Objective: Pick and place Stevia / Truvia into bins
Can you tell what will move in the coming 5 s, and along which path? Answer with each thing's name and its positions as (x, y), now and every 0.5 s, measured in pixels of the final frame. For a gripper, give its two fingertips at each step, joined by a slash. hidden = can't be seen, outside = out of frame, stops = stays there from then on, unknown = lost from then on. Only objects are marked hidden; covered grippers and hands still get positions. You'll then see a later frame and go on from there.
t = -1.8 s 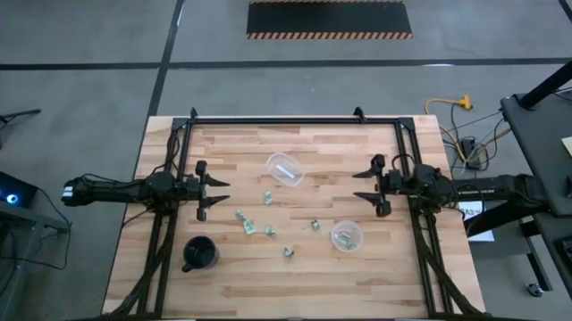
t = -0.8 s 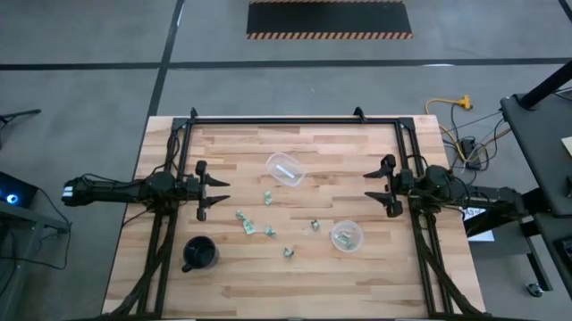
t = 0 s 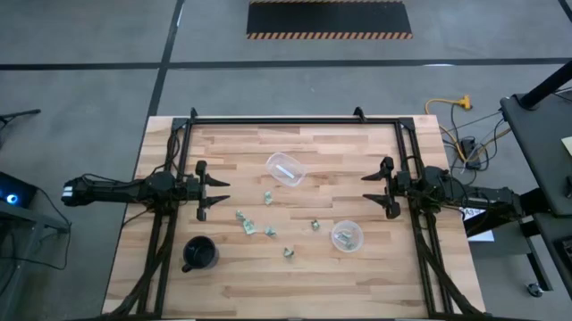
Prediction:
robot's left gripper: (230, 186)/(230, 196) (230, 186)/(230, 196) (230, 186)/(230, 195) (238, 190)/(237, 200) (249, 199)/(248, 208) (247, 214)/(246, 223) (251, 223)/(252, 231) (247, 220)/(248, 228) (249, 221)/(251, 229) (256, 220)/(255, 229) (256, 223)/(255, 231)

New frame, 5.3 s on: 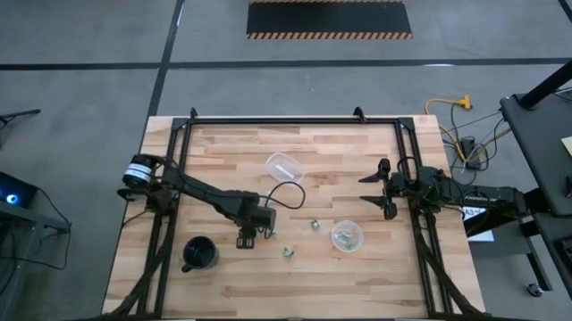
robot's left gripper: (256, 223)/(255, 231) (258, 222)/(257, 229) (258, 225)/(258, 225) (269, 225)/(269, 225) (288, 194)/(288, 195) (294, 169)/(294, 169) (289, 166)/(289, 166) (286, 167)/(287, 167) (287, 166)/(287, 167) (284, 165)/(288, 172) (281, 164)/(287, 174)

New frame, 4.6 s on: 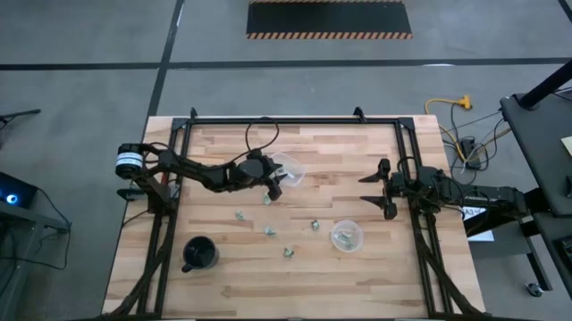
robot's left gripper: (283, 165)/(287, 173) (280, 166)/(285, 176) (261, 178)/(264, 189) (249, 190)/(253, 199) (250, 194)/(253, 204) (252, 194)/(256, 202) (246, 198)/(254, 205) (236, 205)/(245, 212) (237, 209)/(246, 216) stops

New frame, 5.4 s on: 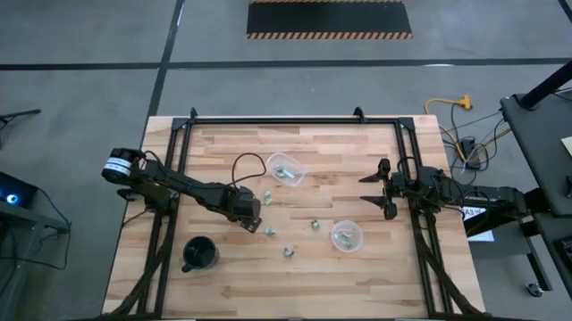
robot's left gripper: (244, 215)/(252, 221) (244, 215)/(251, 222) (243, 215)/(249, 224) (246, 220)/(246, 221) (267, 221)/(267, 221) (293, 197)/(293, 197) (290, 173)/(290, 173) (290, 164)/(291, 165) stops

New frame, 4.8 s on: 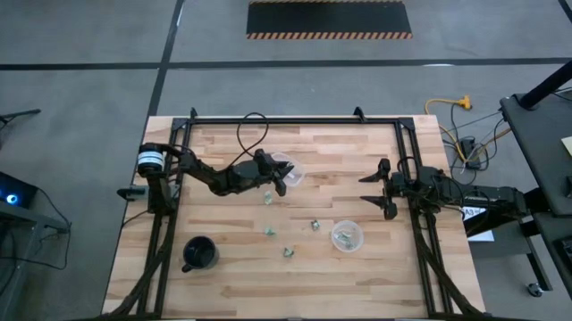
robot's left gripper: (291, 162)/(293, 165) (289, 160)/(295, 168) (289, 157)/(295, 167) (293, 170)/(297, 181) (273, 178)/(276, 189) (267, 186)/(269, 198) (267, 191)/(268, 203) stops

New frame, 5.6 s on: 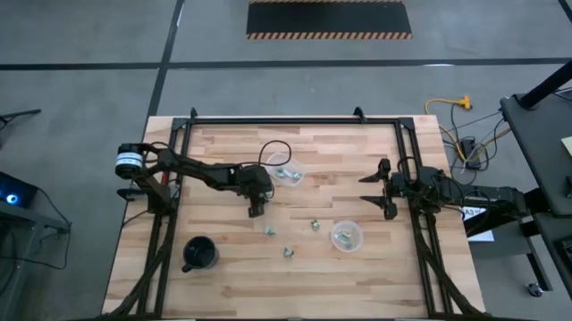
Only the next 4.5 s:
crumpled green sweetener packet: (267, 198) hidden hidden hidden hidden hidden (290, 177) stops
robot's left gripper: (268, 194)/(268, 202) (277, 194)/(277, 194) (292, 185)/(292, 185) (287, 165)/(287, 165) (287, 166)/(287, 166) (286, 165)/(289, 169) (286, 163)/(291, 170) (294, 173)/(297, 180) (298, 187)/(299, 195) (296, 199)/(294, 209)

